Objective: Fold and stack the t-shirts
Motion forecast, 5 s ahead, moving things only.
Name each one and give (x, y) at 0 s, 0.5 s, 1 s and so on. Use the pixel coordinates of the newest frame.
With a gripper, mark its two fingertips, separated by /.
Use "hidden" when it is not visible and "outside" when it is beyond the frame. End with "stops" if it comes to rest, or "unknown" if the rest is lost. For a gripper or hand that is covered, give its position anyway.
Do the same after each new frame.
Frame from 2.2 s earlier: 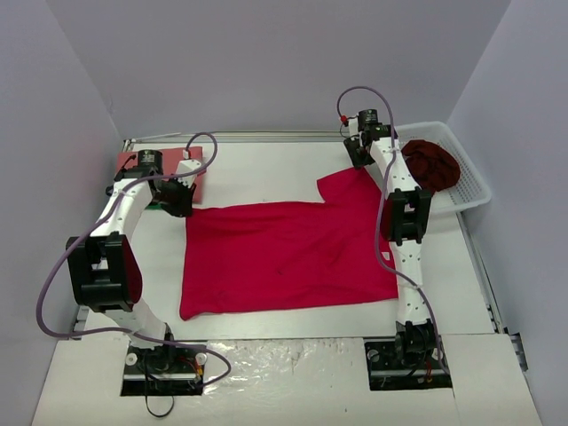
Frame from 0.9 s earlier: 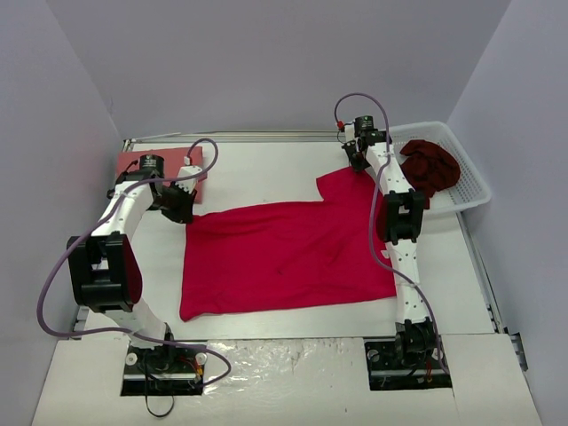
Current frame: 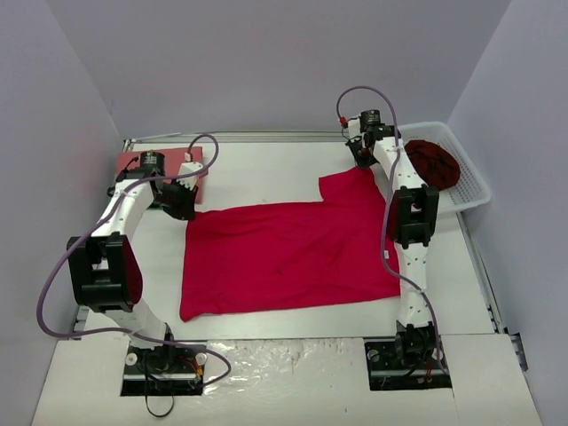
bright red t-shirt: (300, 250) (298, 252) (297, 254) (295, 258) (295, 265) (293, 268) stops
robot's left gripper: (194, 218)/(194, 218) (194, 215)/(194, 215) (193, 224)/(193, 224) (188, 235)/(188, 235) (190, 244)/(190, 244) (182, 243)/(182, 243) (180, 245)/(180, 245) (178, 254)/(182, 259) (178, 242)/(184, 248) (180, 235)/(187, 240) (180, 235)/(187, 241)
robot's right gripper: (362, 167)/(362, 167) (367, 168)/(367, 168) (380, 179)/(380, 179) (386, 208)/(386, 208) (386, 229)/(386, 229) (391, 240)/(391, 240) (394, 239)/(394, 239) (389, 258)/(397, 252) (374, 241)/(379, 237) (358, 230)/(361, 227) (355, 230)/(357, 228)

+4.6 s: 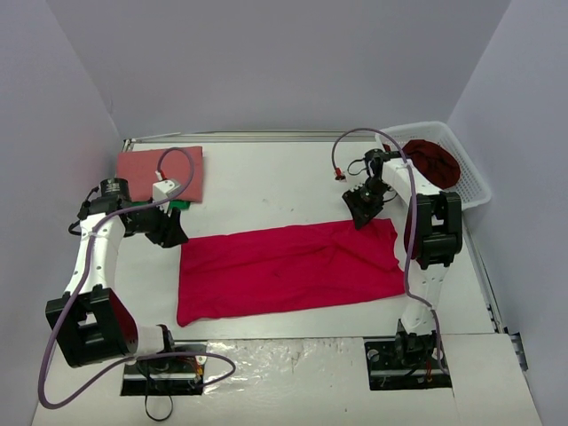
robot's right gripper: (357, 230)/(361, 227) (355, 230)/(357, 228) (354, 236)/(354, 236) (351, 252)/(351, 252) (340, 264)/(340, 264) (333, 281)/(334, 280) (325, 271)/(326, 269) (344, 257)/(344, 257) (360, 251)/(360, 251) (358, 257)/(358, 257) (357, 271)/(357, 271)

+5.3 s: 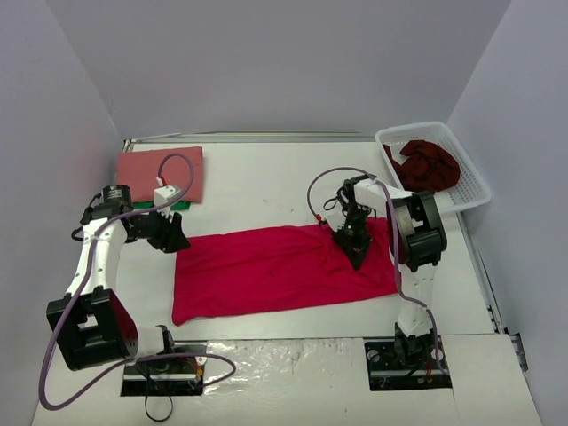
bright red t-shirt: (288, 268) (281, 240) (278, 231) (275, 226) (279, 226) (288, 229) (295, 233) (298, 230) (302, 221) (306, 214) (303, 214)
robot's left gripper: (182, 240)/(189, 246) (177, 234)/(185, 240) (174, 231)/(182, 235) (171, 228)/(180, 233) (165, 226)/(168, 228) (164, 225)/(167, 227) (168, 226)/(171, 228) (172, 229)/(176, 231) (173, 231)/(176, 233) (173, 232)/(176, 234) (167, 229)/(183, 238)
robot's right gripper: (357, 271)/(357, 271) (344, 206)/(344, 206) (310, 161)/(310, 161) (292, 151)/(292, 151) (250, 257)/(250, 257) (297, 284)/(297, 284) (331, 248)/(331, 248) (331, 238)/(331, 238) (327, 210)/(327, 210) (327, 207)/(327, 207) (338, 218)/(348, 205)

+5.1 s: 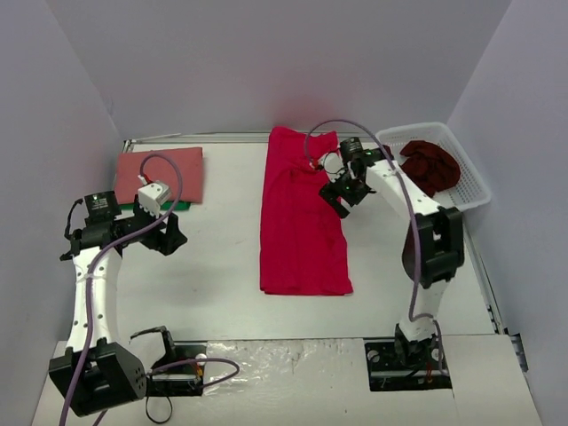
robot's left gripper: (166, 227)/(185, 238) (165, 222)/(189, 233) (176, 230)/(196, 242) (234, 238)/(243, 266) (259, 258)/(259, 288) (266, 263)/(265, 293) (267, 282)/(267, 282) (260, 265)/(260, 265) (254, 280)/(254, 280) stops
robot's right gripper: (341, 216)/(356, 199) (385, 201)/(419, 182) (374, 223)/(403, 209) (369, 227)/(395, 212) (372, 227)/(397, 215) (374, 231)/(400, 219) (375, 232)/(401, 220) (365, 239)/(385, 216) (339, 280)/(339, 256) (334, 306)/(330, 292) (329, 303)/(326, 294)

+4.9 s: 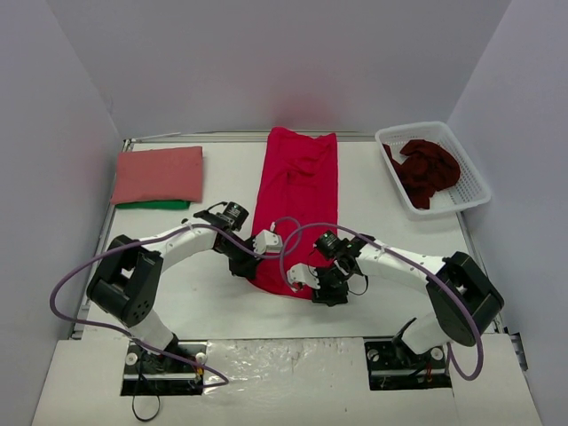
bright red t-shirt: (297, 217) (297, 216) (297, 213) (295, 216) (294, 212) (294, 206) stops
robot's left gripper: (253, 278)/(253, 278) (253, 279)/(253, 279) (251, 280)/(251, 280) (246, 292)/(246, 292) (249, 257)/(249, 257) (249, 225)/(249, 225) (252, 205)/(252, 205) (250, 168)/(256, 192) (237, 185)/(244, 213) (250, 236)/(250, 264) (254, 238)/(253, 265)
robot's right gripper: (330, 306)/(327, 295) (329, 292)/(329, 292) (337, 275)/(337, 275) (337, 278)/(337, 278) (335, 252)/(335, 252) (331, 218)/(331, 218) (331, 201)/(331, 201) (323, 191)/(329, 168) (325, 199)/(333, 176) (324, 239)/(328, 216) (323, 253)/(325, 233)

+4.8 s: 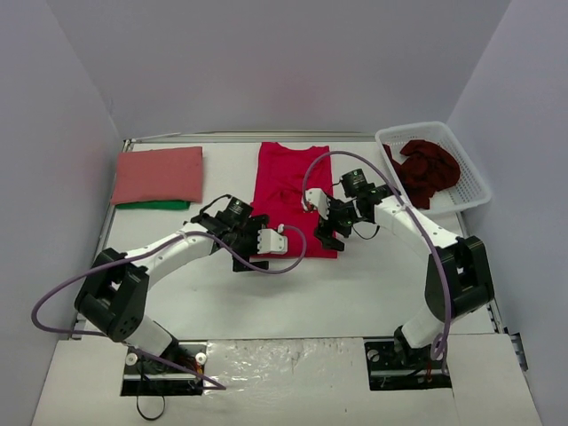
bright red t-shirt: (293, 202) (293, 202) (293, 202) (293, 202) (294, 210) (296, 221) (295, 235) (297, 239) (301, 233) (304, 225) (304, 225)
robot's left gripper: (253, 236)/(253, 265) (252, 245)/(251, 267) (254, 253)/(254, 253) (255, 253)/(255, 253) (254, 253)/(254, 253) (244, 259)/(244, 259) (240, 268)/(240, 268) (246, 254)/(246, 254) (247, 222)/(247, 222) (256, 183)/(259, 203) (224, 157)/(240, 184)
robot's right gripper: (324, 248)/(326, 226) (324, 255)/(325, 234) (326, 268)/(327, 248) (327, 270)/(329, 251) (327, 251)/(327, 251) (334, 260)/(334, 260) (343, 260)/(343, 260) (345, 256)/(345, 256) (342, 223)/(342, 223) (338, 203)/(342, 188) (344, 189)/(356, 165)

